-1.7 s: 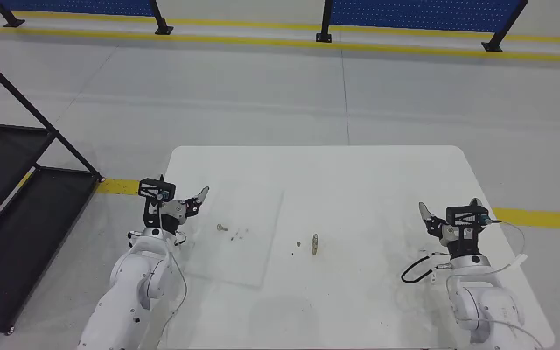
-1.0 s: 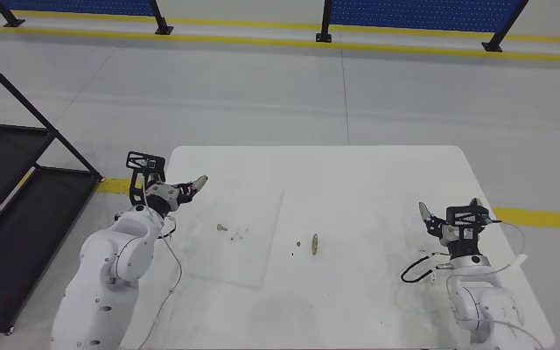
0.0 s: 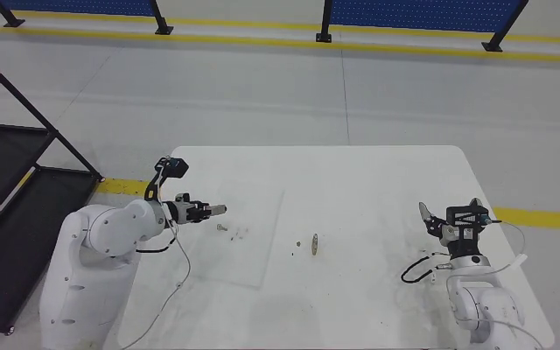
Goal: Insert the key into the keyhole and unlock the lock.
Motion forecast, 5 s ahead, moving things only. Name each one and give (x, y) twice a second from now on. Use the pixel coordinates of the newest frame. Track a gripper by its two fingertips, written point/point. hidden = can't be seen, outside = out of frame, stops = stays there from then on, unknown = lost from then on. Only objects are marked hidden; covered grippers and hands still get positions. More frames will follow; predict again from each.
small silver key: (221, 227) (221, 227) (221, 227) (221, 227) (221, 227) (221, 227) (221, 227) (220, 226) (219, 225) (215, 222) (211, 219)
left gripper: (226, 208)/(187, 196) (230, 209)/(193, 197) (234, 211)/(199, 198) (233, 213)/(204, 202) (231, 216)/(209, 207) (229, 219)/(213, 212) (226, 220)/(215, 214) (223, 220)/(217, 216) (220, 220)/(218, 218) (217, 217)/(214, 215) (213, 215)/(210, 213)

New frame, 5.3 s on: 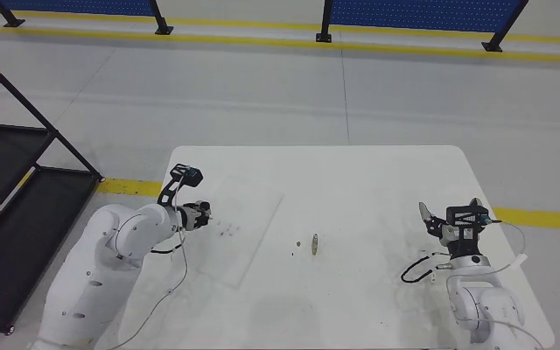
small silver key: (208, 216) (203, 214) (198, 213) (193, 211) (194, 198) stops
left gripper: (210, 213)/(207, 211) (205, 210)/(202, 210) (200, 207)/(197, 209) (194, 205)/(192, 207) (194, 192)/(192, 195) (195, 188)/(193, 191) stops
right gripper: (420, 203)/(476, 199) (420, 203)/(476, 199) (420, 203)/(476, 199) (420, 203)/(476, 199) (420, 203)/(476, 199) (405, 201)/(460, 192) (364, 210)/(417, 194) (318, 222)/(369, 200) (300, 230)/(348, 203) (295, 218)/(333, 208) (300, 231)/(338, 216)

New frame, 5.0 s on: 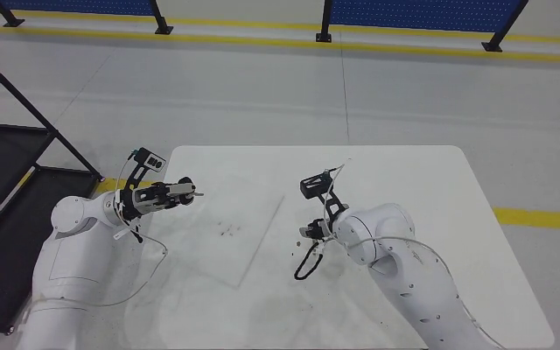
small silver key: (194, 194) (194, 194) (194, 194) (194, 194) (194, 194) (194, 194) (195, 195) (200, 197) (223, 202) (249, 203) (262, 202)
brass padlock: (315, 244) (315, 244) (315, 244) (315, 244) hidden (315, 243) (313, 232) (306, 228) (302, 205) (293, 206) (291, 204)
left gripper: (195, 187)/(193, 191) (195, 187)/(193, 191) (195, 187)/(193, 191) (195, 187)/(193, 191) (195, 187)/(193, 191) (195, 187)/(193, 191) (196, 188)/(194, 191) (201, 191)/(199, 194) (223, 195)/(221, 199) (249, 196)/(248, 200) (262, 195)/(260, 199)
right gripper: (300, 231)/(338, 216) (302, 229)/(340, 217) (300, 229)/(337, 220) (300, 241)/(336, 232) (300, 247)/(330, 238) (311, 242)/(316, 240) (305, 227)/(310, 227) (295, 222)/(299, 223) (291, 197)/(293, 200) (282, 197)/(284, 201) (280, 194)/(282, 199)

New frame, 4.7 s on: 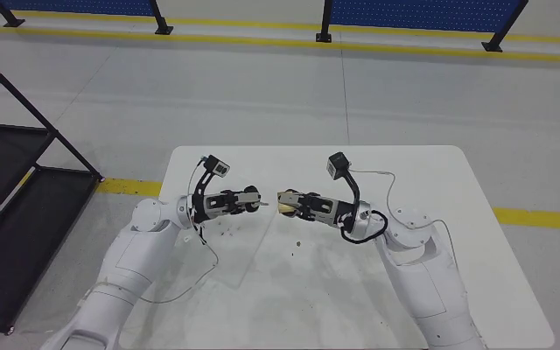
small silver key: (260, 204) (264, 200) (267, 198) (269, 198) (270, 199) (270, 199) (271, 199) (267, 198) (262, 196) (255, 193) (249, 189)
left gripper: (260, 197)/(258, 200) (263, 194)/(262, 197) (266, 192)/(265, 195) (268, 192)/(266, 195) (270, 193)/(268, 196) (270, 193)/(268, 196) (270, 193)/(269, 197) (266, 192)/(265, 195) (262, 190)/(261, 193) (255, 187)/(254, 190) (251, 185)/(249, 185)

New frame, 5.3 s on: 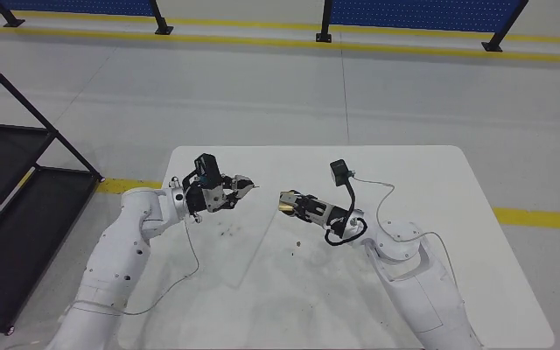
small silver key: (250, 187) (249, 188) (251, 182) (248, 202) (246, 201) (259, 204) (263, 204) (264, 206) stops
left gripper: (254, 185)/(253, 184) (252, 188)/(251, 187) (252, 185)/(253, 184) (248, 207)/(246, 205) (247, 207)/(245, 205) (258, 210)/(257, 207) (263, 211)/(261, 208) (263, 213)/(262, 210) (265, 214)/(264, 211) stops

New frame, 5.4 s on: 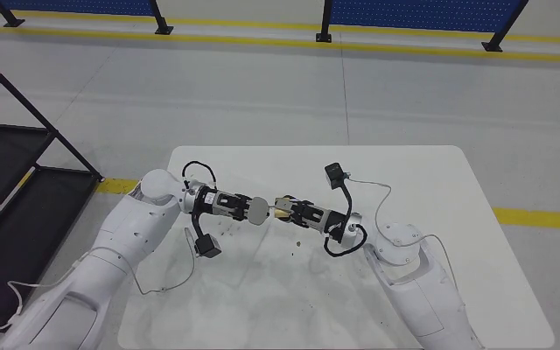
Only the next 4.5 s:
left gripper: (269, 214)/(268, 212) (270, 213)/(269, 211) (272, 213)/(271, 210) (262, 211)/(255, 188) (252, 210)/(239, 166) (256, 204)/(245, 153) (254, 193)/(246, 145) (254, 183)/(246, 146) (258, 178)/(253, 157) (257, 174)/(253, 178)

